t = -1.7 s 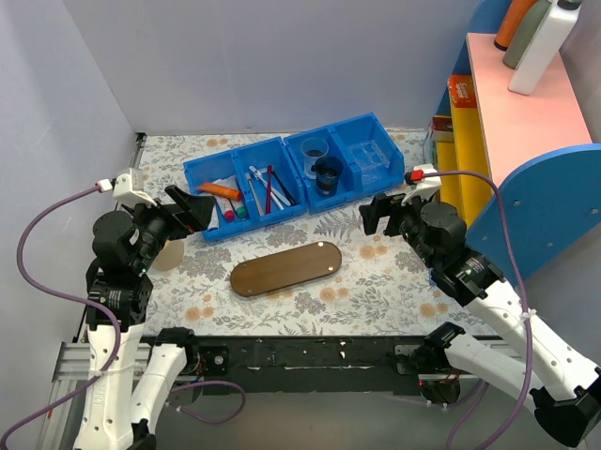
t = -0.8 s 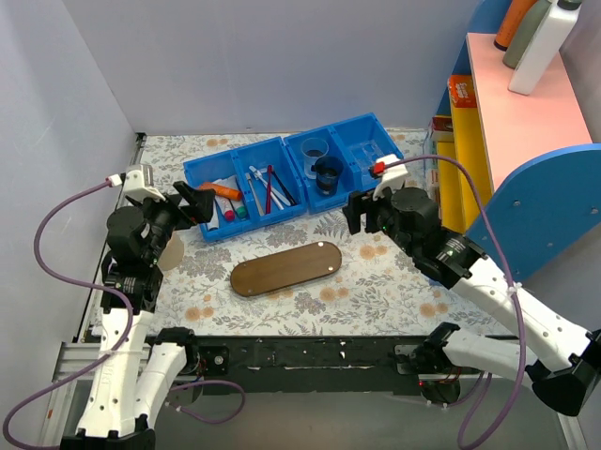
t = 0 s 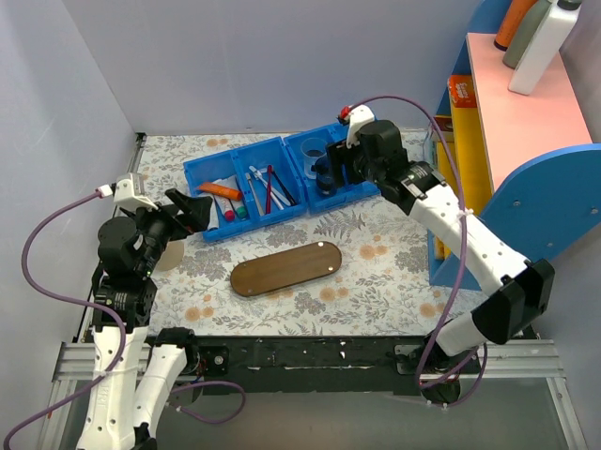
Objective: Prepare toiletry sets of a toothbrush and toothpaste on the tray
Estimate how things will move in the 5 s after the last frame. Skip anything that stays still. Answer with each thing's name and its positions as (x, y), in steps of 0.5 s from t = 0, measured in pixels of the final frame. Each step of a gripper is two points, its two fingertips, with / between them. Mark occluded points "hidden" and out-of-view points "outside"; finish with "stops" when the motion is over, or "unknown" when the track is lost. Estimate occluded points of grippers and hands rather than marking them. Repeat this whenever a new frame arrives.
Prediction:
dark translucent cup: (327, 175) (327, 175) (327, 175) (327, 175) (326, 176) (326, 178) (327, 176) (321, 183) (306, 210) (305, 221) (306, 224)
robot's left gripper: (179, 204)/(210, 196) (184, 213)/(213, 204) (184, 215)/(213, 206) (184, 217)/(213, 208) (180, 221)/(210, 212) (178, 224)/(210, 216) (202, 224)/(231, 225) (225, 210)/(244, 211) (275, 205)/(297, 207) (279, 220)/(299, 219) (284, 225)/(294, 224)
robot's right gripper: (331, 171)/(355, 160) (337, 164)/(354, 158) (337, 162)/(348, 159) (336, 168)/(342, 166) (339, 167)/(340, 167) (338, 167)/(338, 167) (341, 168)/(341, 168) (342, 161)/(342, 161) (317, 199)/(317, 199) (318, 209)/(318, 209) (317, 211)/(317, 211)

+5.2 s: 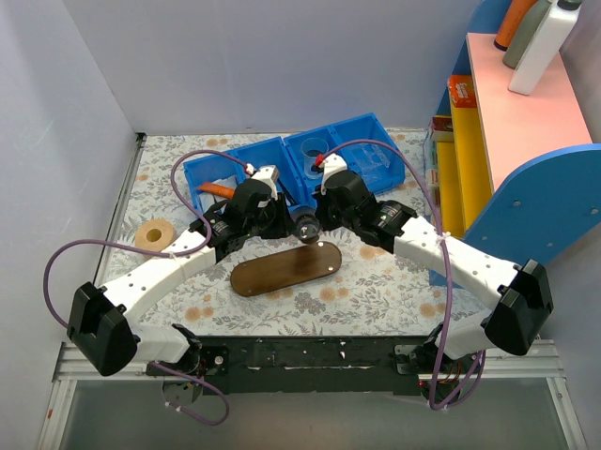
dark translucent cup: (306, 225) (302, 226) (293, 233) (284, 242) (265, 247) (247, 253) (236, 261) (235, 264) (237, 266) stops
robot's left gripper: (288, 226)/(294, 225) (289, 226)/(290, 226) (279, 232)/(281, 232) (271, 240)/(272, 240) (247, 245)/(249, 244) (231, 259)/(232, 258) (221, 267)/(222, 266) (220, 273)/(222, 272) (224, 274)/(225, 273) stops
robot's right gripper: (317, 213)/(317, 213) (314, 216)/(314, 216) (303, 219)/(319, 213) (323, 202)/(344, 196) (349, 202)/(372, 199) (347, 205)/(370, 202) stops

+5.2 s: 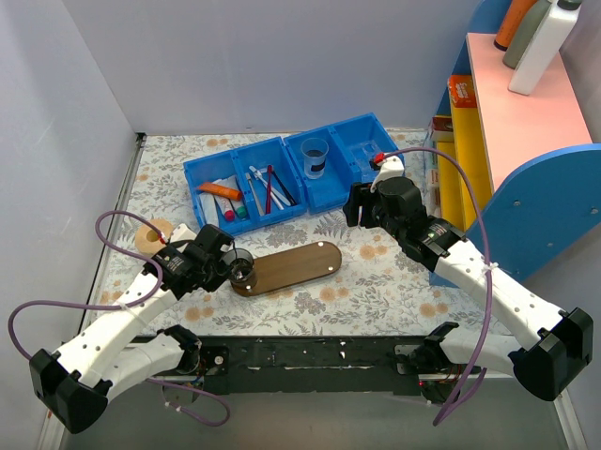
robot's left gripper: (225, 275)/(227, 274) (224, 276)/(231, 269) (223, 274)/(233, 264) (222, 269)/(233, 258) (206, 268)/(227, 247) (221, 230)/(252, 218) (229, 203)/(261, 195) (205, 183)/(237, 175) (202, 187)/(235, 182) stops
robot's right gripper: (345, 207)/(367, 203) (345, 206)/(367, 203) (345, 207)/(367, 203) (345, 207)/(367, 203) (345, 208)/(368, 204) (351, 207)/(374, 202) (356, 186)/(379, 180) (369, 146)/(390, 140) (370, 149)/(382, 147) (369, 157)/(379, 155) (372, 160)/(380, 159)

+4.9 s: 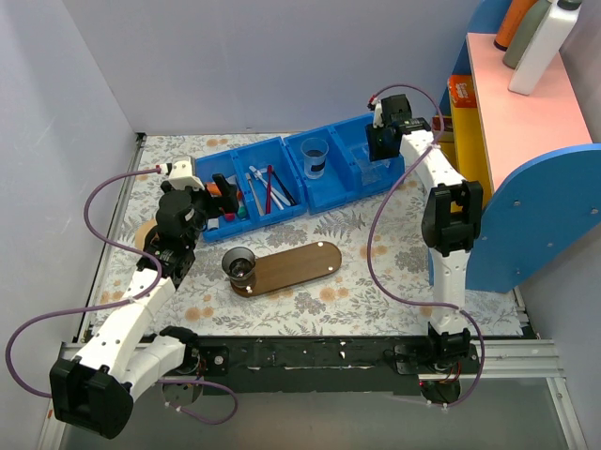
clear textured toothbrush holder: (370, 162) (370, 162) (370, 162) (370, 162) (370, 162) (370, 151) (366, 143) (358, 145) (332, 174) (330, 185) (339, 187)
robot's left gripper: (201, 189)/(234, 185) (201, 190)/(235, 186) (202, 192)/(235, 187) (202, 192)/(236, 188) (203, 192)/(236, 188) (203, 192)/(236, 188) (204, 193)/(237, 189) (210, 191)/(242, 189) (266, 182)/(297, 183) (300, 210)/(331, 208) (310, 214)/(340, 211)
robot's right gripper: (371, 160)/(380, 158) (369, 158)/(376, 157) (368, 162)/(374, 161) (371, 161)/(371, 161) (371, 161)/(371, 161) (373, 150)/(373, 150) (378, 137)/(378, 137) (368, 143)/(368, 143) (342, 174)/(342, 174) (341, 190)/(341, 190) (348, 194)/(348, 194)

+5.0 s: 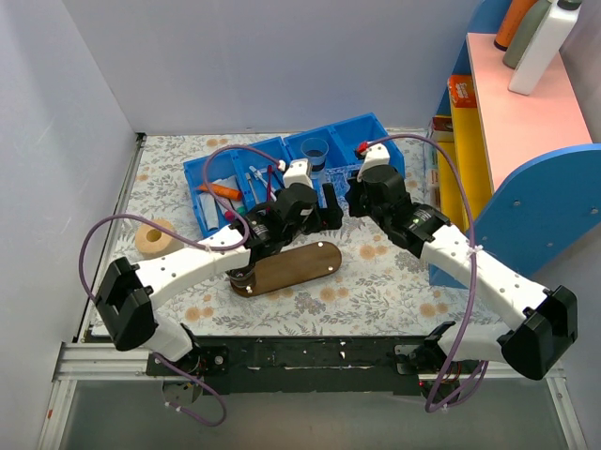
clear textured toothbrush holder: (340, 188) (343, 190) (342, 193) (341, 196) (343, 200) (340, 215) (330, 233) (319, 249) (317, 258) (315, 258) (315, 264)
robot's left gripper: (310, 214)/(340, 211) (317, 193)/(346, 189) (320, 202)/(335, 200) (326, 204)/(332, 204) (323, 209)/(326, 209) (317, 214)/(320, 214) (304, 222)/(307, 225) (297, 237)/(300, 240) (300, 240)/(302, 242) (299, 241)/(302, 244) (296, 229)/(313, 248)
robot's right gripper: (348, 195)/(348, 195) (348, 199)/(348, 199) (348, 200)/(348, 200) (343, 204)/(346, 203) (338, 210)/(355, 207) (359, 198)/(379, 196) (343, 206)/(355, 198) (328, 224)/(333, 220) (323, 237)/(325, 235) (324, 239)/(324, 239) (324, 254)/(324, 254)

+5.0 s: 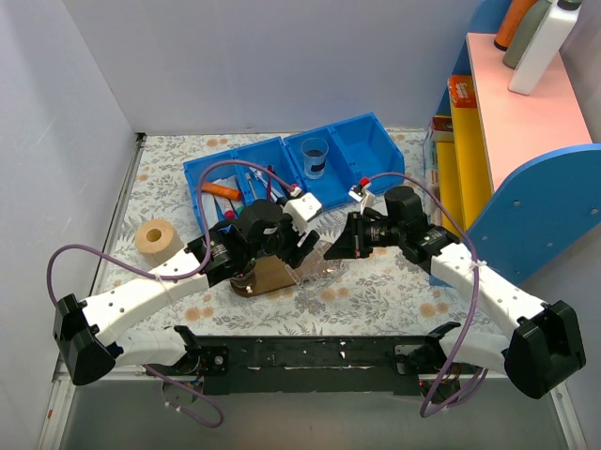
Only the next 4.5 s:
clear textured toothbrush holder: (316, 264) (312, 263) (303, 264) (292, 267) stops
robot's left gripper: (296, 228)/(313, 248) (291, 216)/(319, 240) (289, 211)/(321, 229) (285, 212)/(317, 226) (283, 212)/(316, 226) (282, 213)/(315, 227) (281, 212)/(314, 225) (242, 193)/(276, 192) (225, 197)/(259, 193) (221, 194)/(256, 191)
robot's right gripper: (324, 255)/(324, 255) (324, 251)/(324, 251) (313, 248)/(313, 248) (300, 254)/(300, 254) (301, 250)/(301, 250) (303, 245)/(303, 245) (307, 247)/(315, 246) (309, 246)/(321, 242) (287, 265)/(297, 258) (292, 263)/(299, 259)

